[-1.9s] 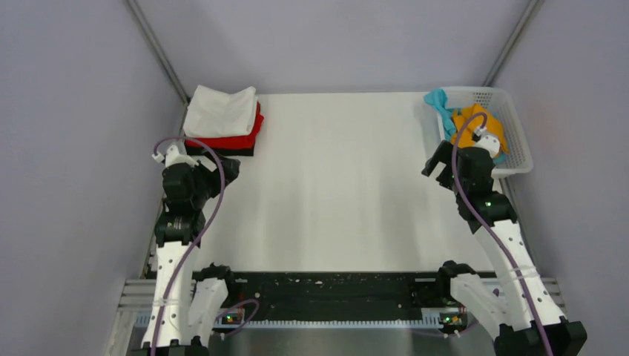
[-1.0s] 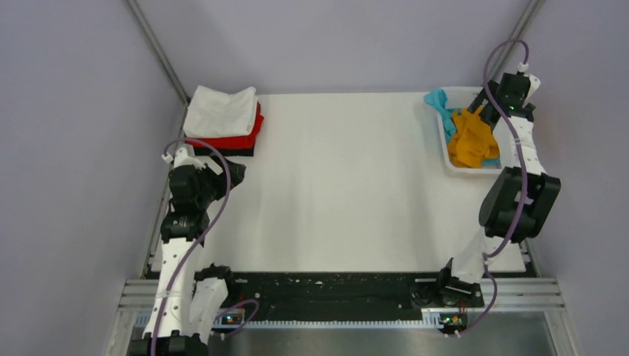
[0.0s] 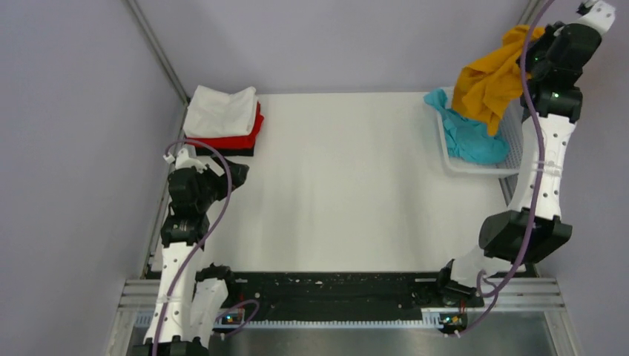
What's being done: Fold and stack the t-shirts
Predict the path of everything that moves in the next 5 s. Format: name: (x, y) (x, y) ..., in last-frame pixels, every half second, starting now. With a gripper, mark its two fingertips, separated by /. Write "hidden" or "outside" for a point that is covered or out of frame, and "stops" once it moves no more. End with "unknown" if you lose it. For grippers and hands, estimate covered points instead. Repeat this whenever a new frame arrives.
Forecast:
orange t-shirt: (494, 81) (440, 66) (309, 146) (312, 188) (313, 187) (313, 187) (313, 187) (312, 186) (322, 189) (331, 187) (324, 101)
robot's left gripper: (227, 180)/(246, 166) (229, 179)/(248, 167) (225, 187)/(244, 171) (231, 215)/(249, 196) (238, 229)/(256, 210) (257, 210)/(257, 210) (253, 212)/(253, 212) (248, 210)/(248, 210) (228, 163)/(228, 163) (210, 151)/(210, 151) (219, 68)/(219, 68)
robot's right gripper: (529, 47)/(530, 47) (430, 14)/(430, 14) (347, 112)/(353, 110) (382, 161)/(411, 164) (374, 197)/(400, 199) (354, 217)/(378, 215) (346, 217)/(361, 216) (360, 211)/(361, 211) (389, 167)/(390, 167) (428, 144)/(429, 144) (408, 64)/(408, 64)

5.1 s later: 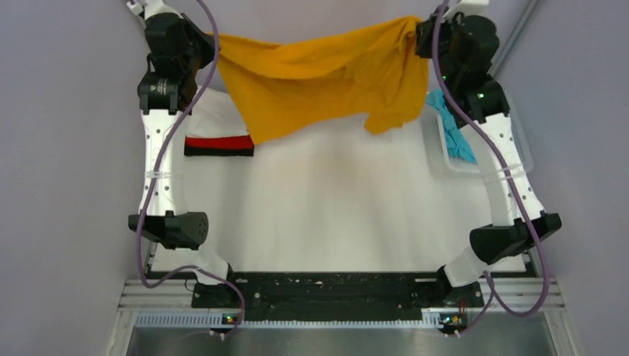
orange t-shirt: (322, 77) (338, 98) (340, 173) (343, 183) (341, 184) (341, 185) (341, 187) (341, 186) (344, 184) (348, 181) (349, 179)
robot's left gripper: (212, 40)/(212, 40) (226, 109)/(226, 109) (244, 191)/(245, 191) (213, 200)/(234, 178) (250, 195)/(271, 179) (247, 194)/(269, 178) (254, 177)/(276, 163) (267, 175)/(288, 162) (269, 172)/(289, 159) (269, 171)/(289, 158) (233, 196)/(255, 179)
robot's right gripper: (419, 25)/(419, 25) (421, 103)/(422, 103) (416, 190)/(431, 193) (421, 189)/(452, 200) (361, 242)/(388, 238) (354, 266)/(381, 261) (368, 203)/(396, 208) (384, 161)/(410, 166) (386, 139)/(410, 144) (384, 130)/(408, 132) (379, 152)/(407, 151)

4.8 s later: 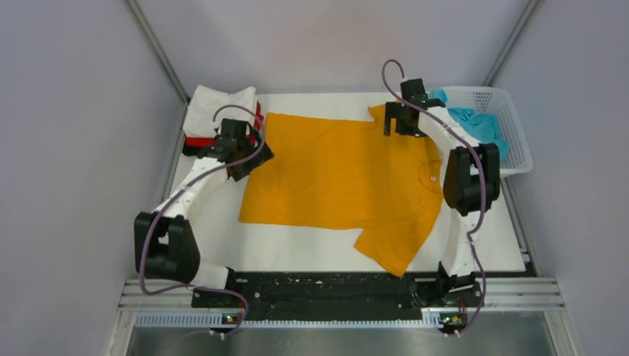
orange t-shirt: (349, 179) (349, 178) (349, 178) (349, 178) (350, 179) (349, 180) (348, 181) (344, 191) (344, 187) (343, 179) (342, 174)
robot's left gripper: (249, 172)/(271, 157) (228, 230)/(246, 212) (237, 225)/(246, 215) (245, 216)/(248, 213) (245, 217)/(245, 217) (243, 222)/(243, 222) (243, 221)/(243, 221) (240, 241)/(240, 241) (246, 229)/(246, 229) (249, 205)/(249, 205) (242, 198)/(242, 198)
robot's right gripper: (387, 135)/(413, 136) (382, 199)/(411, 198) (383, 199)/(413, 199) (386, 202)/(416, 202) (378, 227)/(407, 222) (384, 273)/(410, 265) (396, 268)/(397, 268) (404, 276)/(405, 276) (394, 241)/(395, 241) (394, 197)/(394, 197) (394, 180)/(394, 179)

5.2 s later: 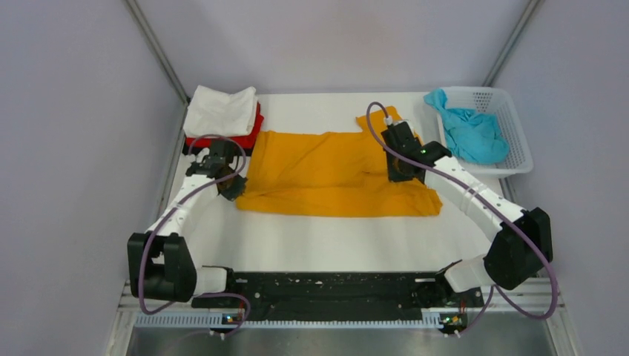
orange t-shirt: (342, 172) (342, 171) (342, 171) (342, 171) (343, 173) (345, 187) (346, 198) stops
robot's left gripper: (241, 192)/(241, 192) (240, 190)/(240, 190) (231, 194)/(250, 176) (235, 195)/(256, 177) (246, 207)/(266, 190) (244, 230)/(264, 212) (240, 252)/(260, 231) (235, 210)/(256, 191) (241, 161)/(259, 151) (245, 161)/(259, 154) (254, 160)/(259, 157)
robot's right gripper: (397, 175)/(398, 175) (400, 171)/(400, 170) (386, 157)/(404, 155) (377, 182)/(404, 183) (379, 197)/(404, 203) (392, 217)/(417, 227) (399, 227)/(423, 241) (394, 195)/(419, 206) (392, 176)/(418, 186) stops

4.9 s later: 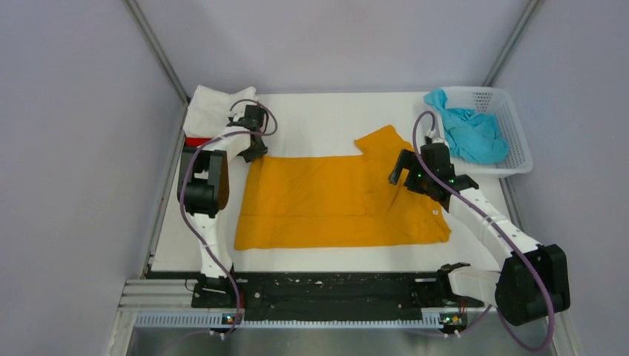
orange t-shirt: (346, 198) (346, 198) (346, 198) (346, 198) (346, 198) (346, 199) (345, 200) (344, 207) (343, 212) stops
robot's left gripper: (252, 160)/(259, 157) (256, 159)/(256, 159) (250, 158)/(250, 158) (250, 159)/(250, 159) (250, 159)/(250, 159) (250, 160)/(250, 160) (249, 165)/(249, 165) (247, 174)/(247, 174) (247, 179)/(247, 179) (231, 196)/(246, 188) (243, 188)/(266, 175)
robot's right gripper: (391, 177)/(417, 185) (391, 176)/(418, 184) (376, 126)/(401, 132) (373, 125)/(391, 126) (383, 129)/(388, 129) (390, 134)/(391, 134) (397, 137)/(397, 138) (409, 161)/(409, 161) (409, 181)/(410, 181) (402, 216)/(415, 219) (385, 201)/(412, 209)

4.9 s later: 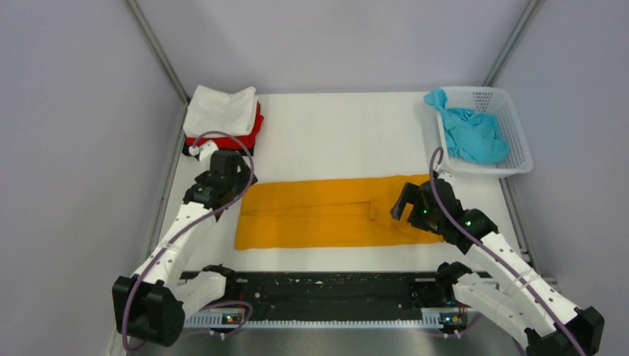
orange t-shirt: (342, 212) (342, 212) (339, 207) (329, 193) (336, 179) (338, 177) (338, 177) (338, 177) (337, 178) (336, 183) (335, 183)
robot's left gripper: (226, 192)/(249, 177) (258, 198)/(281, 187) (258, 207)/(281, 195) (281, 231)/(304, 219) (326, 236)/(351, 226) (334, 222)/(362, 217) (287, 245)/(314, 241) (303, 247)/(310, 245) (308, 247)/(308, 247) (307, 257)/(307, 257) (311, 230)/(311, 230)
robot's right gripper: (392, 211)/(420, 220) (373, 207)/(399, 214) (377, 199)/(400, 211) (355, 148)/(377, 157) (326, 114)/(345, 121) (332, 112)/(354, 117) (359, 209)/(385, 211) (358, 246)/(378, 247) (366, 253)/(373, 254) (368, 261)/(368, 261) (361, 233)/(362, 233)

